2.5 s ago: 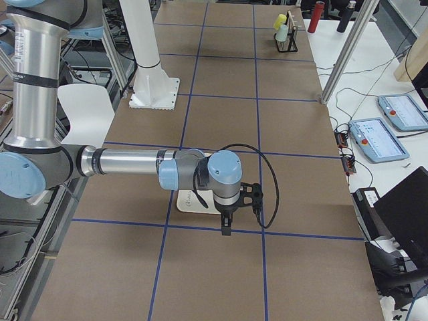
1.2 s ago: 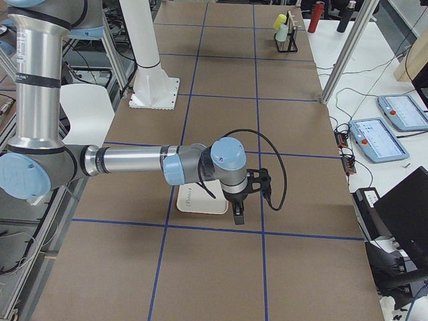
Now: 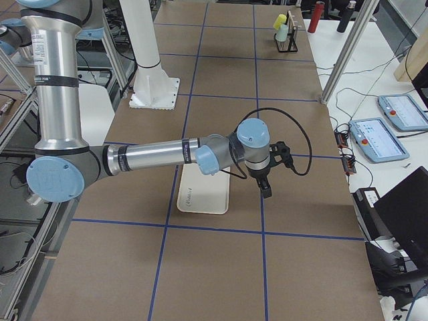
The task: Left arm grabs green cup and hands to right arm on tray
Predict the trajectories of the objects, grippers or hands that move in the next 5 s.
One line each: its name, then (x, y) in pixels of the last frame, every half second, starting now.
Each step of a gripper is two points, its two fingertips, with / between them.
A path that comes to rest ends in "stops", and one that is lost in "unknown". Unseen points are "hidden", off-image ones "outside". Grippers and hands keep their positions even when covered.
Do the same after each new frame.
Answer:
robot's left gripper: outside (269, 1)/(268, 6) (280, 11)/(280, 16) (283, 21)/(283, 28) (284, 25)/(284, 32) (284, 27)/(283, 34) (283, 28)/(282, 36) (282, 28)/(282, 36) (282, 28)/(282, 35) (282, 28)/(282, 35) (284, 27)/(283, 32)
robot's right gripper: (256, 174)/(265, 195) (263, 158)/(271, 178) (262, 155)/(270, 174) stops

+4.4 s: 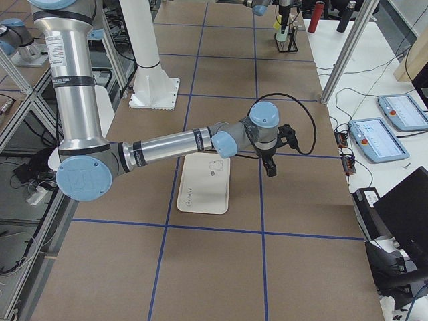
pale green cup: (282, 33) (282, 33) (284, 29) (286, 25) (282, 19) (275, 13) (275, 15) (276, 19) (271, 26) (262, 31) (252, 31)
robot's left gripper: (282, 28)/(282, 35) (283, 28)/(283, 33) (286, 24)/(285, 29) (287, 19)/(287, 24) (282, 12)/(282, 17) (275, 8)/(275, 12) (276, 9)/(277, 12) (274, 15)/(276, 16) (269, 25)/(272, 23) (259, 29)/(263, 25) (244, 31)/(249, 25)
robot's right gripper: (262, 155)/(269, 174) (262, 155)/(269, 174) (262, 155)/(269, 174) (261, 155)/(269, 174) (261, 156)/(269, 174) (262, 154)/(269, 173) (264, 141)/(271, 159) (265, 116)/(269, 134) (260, 95)/(262, 114) (252, 78)/(253, 98) (242, 62)/(242, 81)

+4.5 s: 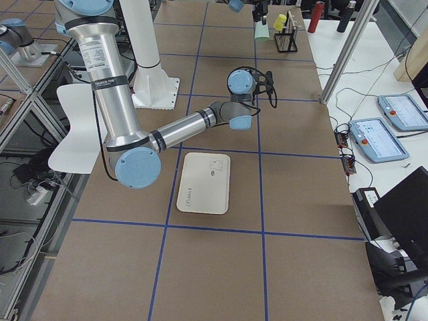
pale green cup: (261, 31) (251, 31) (241, 31) (231, 31) (228, 32) (225, 33) (224, 33) stops
robot's left gripper: (258, 29)/(263, 25) (243, 31)/(248, 25) (233, 31)/(237, 25) (228, 29)/(233, 22) (226, 28)/(231, 20) (222, 31)/(227, 23) (218, 33)/(224, 26) stops
robot's right gripper: (251, 77)/(253, 97) (241, 61)/(242, 80) (239, 37)/(238, 56) (230, 28)/(229, 45) (226, 27)/(226, 42) (225, 26)/(224, 41) (224, 24)/(223, 39) (222, 25)/(221, 38) (222, 26)/(221, 34) stops

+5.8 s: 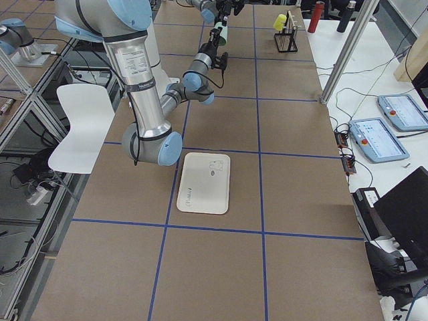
pale green cup: (221, 35) (221, 37) (220, 37) (218, 35) (220, 40) (234, 57) (249, 75) (264, 93) (265, 117) (264, 136) (249, 150)
robot's left gripper: (218, 33)/(223, 26) (217, 33)/(224, 23) (218, 31)/(225, 20) (220, 30)/(227, 18) (225, 28)/(232, 16) (232, 27)/(237, 17) (245, 25)/(248, 19) (257, 13)/(256, 11) (261, 2)/(257, 7) outside/(248, 3) outside
robot's right gripper: (221, 28)/(221, 32) (221, 28)/(221, 32) (220, 30)/(220, 31) (219, 30)/(219, 31) (221, 35)/(221, 36) (233, 48)/(233, 48) (249, 65)/(249, 66) (264, 83)/(263, 85) (266, 110)/(266, 111) (261, 133)/(261, 135) (253, 148)/(253, 149)

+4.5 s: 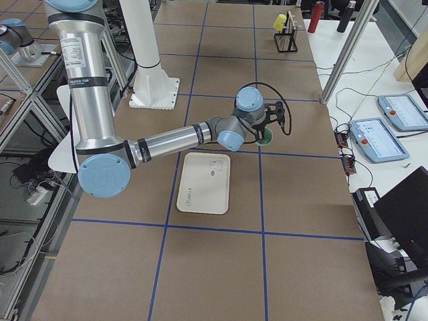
pale green cup: (263, 136) (249, 150) (235, 164) (226, 168) (217, 172) (212, 175) stops
robot's left gripper: outside/(247, 3) outside outside stops
robot's right gripper: (261, 134)/(261, 135) (253, 148)/(253, 149) (233, 158)/(234, 158) (219, 168)/(219, 168) (212, 169)/(213, 169) (210, 166)/(212, 172) (212, 157)/(216, 171) (219, 156)/(224, 171) (229, 166)/(236, 183) (230, 198)/(236, 220) (226, 206)/(229, 230)

